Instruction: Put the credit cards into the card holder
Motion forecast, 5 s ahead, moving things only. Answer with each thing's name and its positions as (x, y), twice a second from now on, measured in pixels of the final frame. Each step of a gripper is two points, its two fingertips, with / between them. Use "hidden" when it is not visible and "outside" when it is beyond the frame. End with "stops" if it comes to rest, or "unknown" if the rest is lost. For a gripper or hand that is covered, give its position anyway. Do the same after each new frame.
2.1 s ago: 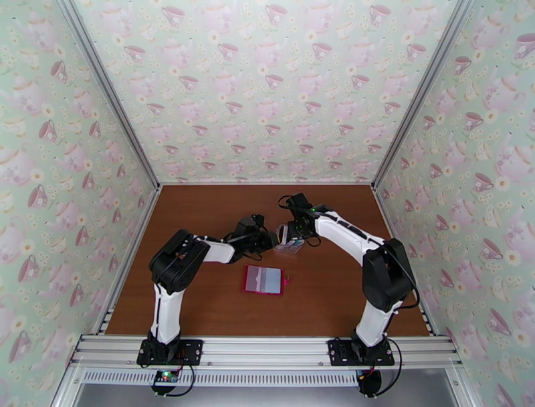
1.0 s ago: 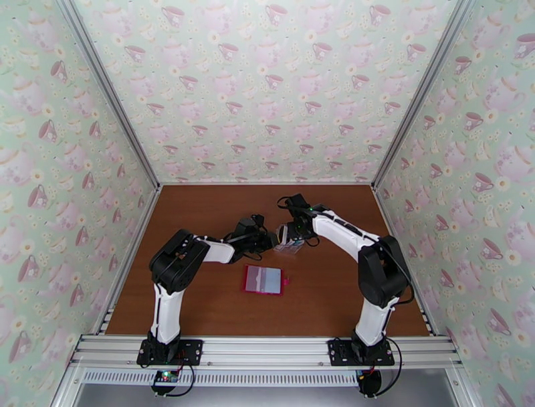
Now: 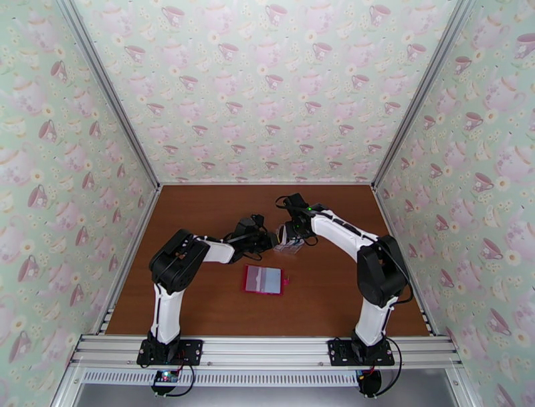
teal credit card: (296, 234) hidden hidden hidden hidden hidden (274, 261) (265, 270) (263, 276) stops
left gripper: (278, 235)/(278, 245) (277, 235)/(278, 245) (277, 235)/(278, 245) (277, 235)/(278, 245) (276, 236)/(277, 245) (276, 236)/(277, 245) (265, 242)/(266, 252) (255, 258)/(255, 267) (251, 267)/(250, 277) (249, 269)/(248, 280) (248, 270)/(247, 281)
right gripper: (287, 225)/(290, 238) (287, 229)/(289, 237) (288, 232)/(288, 237) (288, 231)/(288, 236) (292, 227)/(292, 231) (293, 243)/(293, 247) (280, 262)/(280, 266) (270, 274)/(270, 277) (269, 281)/(268, 284) stops

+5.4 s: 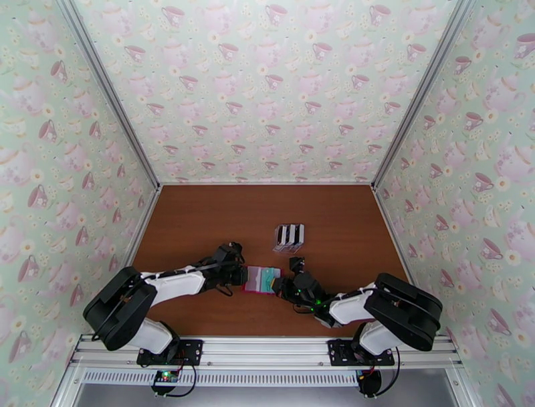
red card holder wallet: (262, 280) (262, 280) (262, 281) (265, 281) (269, 283) (270, 285) stops
right gripper: (273, 284)/(272, 287) (269, 284)/(268, 287) (266, 283)/(265, 286) (264, 280)/(263, 284) (264, 276)/(264, 283) (266, 280)/(266, 289) (259, 283)/(260, 291) stops

